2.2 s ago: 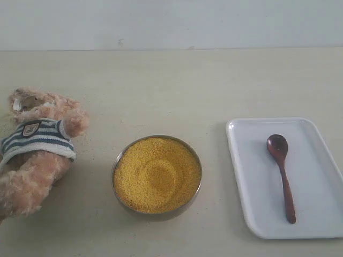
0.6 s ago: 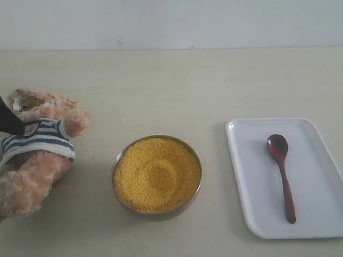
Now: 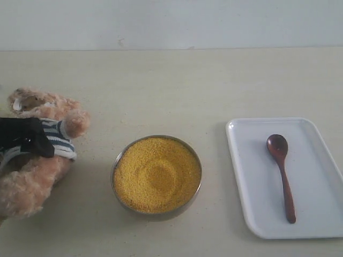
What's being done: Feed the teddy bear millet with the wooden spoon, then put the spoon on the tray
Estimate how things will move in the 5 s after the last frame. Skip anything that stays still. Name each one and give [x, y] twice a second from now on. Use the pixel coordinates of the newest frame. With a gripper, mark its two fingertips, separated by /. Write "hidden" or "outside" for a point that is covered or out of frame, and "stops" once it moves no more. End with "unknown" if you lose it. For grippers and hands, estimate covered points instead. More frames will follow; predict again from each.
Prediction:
teddy bear in striped shirt: [36, 151] [30, 151] [35, 120] [63, 143] [61, 138] [61, 132] [61, 132] [62, 131] [57, 130] [52, 129] [47, 128]
dark wooden spoon: [283, 173] [283, 173] [283, 173] [283, 173] [283, 173] [283, 173] [283, 173] [274, 173] [252, 164] [228, 152] [204, 140]
robot's left gripper: [2, 167]/[54, 153] [24, 174]/[49, 171] [6, 145]/[23, 158] [37, 153]/[39, 178] [34, 149]/[36, 175] [34, 144]/[39, 169] [35, 143]/[39, 168] [36, 144]/[41, 168] [35, 144]/[40, 168] [15, 142]/[22, 166] [10, 140]/[18, 164]
robot's right gripper: outside outside outside outside outside [330, 111]/[337, 109] [270, 186]/[304, 180] [263, 195]/[288, 191] [282, 171]/[288, 169] [250, 150]/[253, 142] [221, 141]/[220, 133]

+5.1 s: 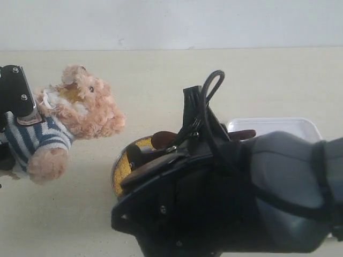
teddy bear in striped shirt: [46, 127] [46, 127] [47, 125] [47, 125] [47, 125] [47, 124] [48, 122] stops
dark wooden spoon: [199, 138] [201, 149] [201, 169] [200, 171] [199, 177] [193, 177] [164, 153] [128, 127] [82, 102] [72, 92] [65, 90]
robot's left gripper: [10, 140]/[18, 164] [10, 140]/[18, 164] [13, 139]/[22, 162] [13, 139]/[22, 162] [13, 139]/[22, 162] [14, 139]/[23, 162] [17, 136]/[27, 159] stops
robot's right gripper: [219, 141]/[217, 134] [219, 152]/[217, 145] [211, 177]/[209, 169] [219, 178]/[219, 170] [222, 189]/[223, 181] [208, 197]/[212, 191] [188, 192]/[193, 187] [136, 133]/[142, 129] [86, 115]/[94, 114] [75, 106]/[83, 107] [62, 104]/[70, 106]

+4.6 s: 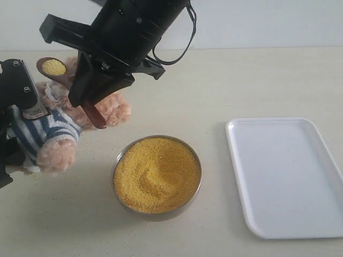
teddy bear in striped shirt: [49, 120] [49, 120] [49, 120] [49, 119] [49, 118] [49, 116] [45, 112] [39, 106] [31, 102] [33, 123] [39, 132]
dark wooden spoon: [70, 89] [64, 90] [71, 90] [67, 78] [135, 93] [239, 121] [296, 143] [294, 160] [293, 173] stops
robot's left gripper: [19, 136]/[29, 159] [19, 136]/[28, 159] [18, 136]/[28, 159] [18, 136]/[28, 158] [19, 133]/[29, 156] [19, 133]/[29, 156] [19, 131]/[34, 150] [12, 131]/[33, 144] [10, 129]/[33, 139] [28, 142]/[53, 145] [46, 151]/[69, 148]
robot's right gripper: [73, 101]/[80, 102] [64, 101]/[71, 105] [71, 100]/[76, 105] [70, 96]/[74, 101] [112, 104]/[117, 104] [258, 116]/[264, 114] [298, 172]/[304, 172] [295, 187]/[301, 186] [285, 172]/[317, 171] [308, 98]/outside [331, 75]/outside

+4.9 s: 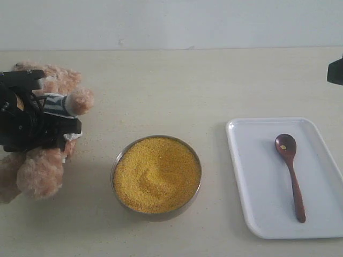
teddy bear in striped shirt: [39, 131] [40, 136] [41, 140] [43, 140] stops
robot's left gripper: [43, 146]/[67, 144] [42, 158]/[74, 153] [13, 141]/[65, 135] outside outside outside outside outside stops
robot's right gripper: [331, 75]/outside [323, 77]/outside [322, 77]/outside outside outside outside outside outside outside outside outside

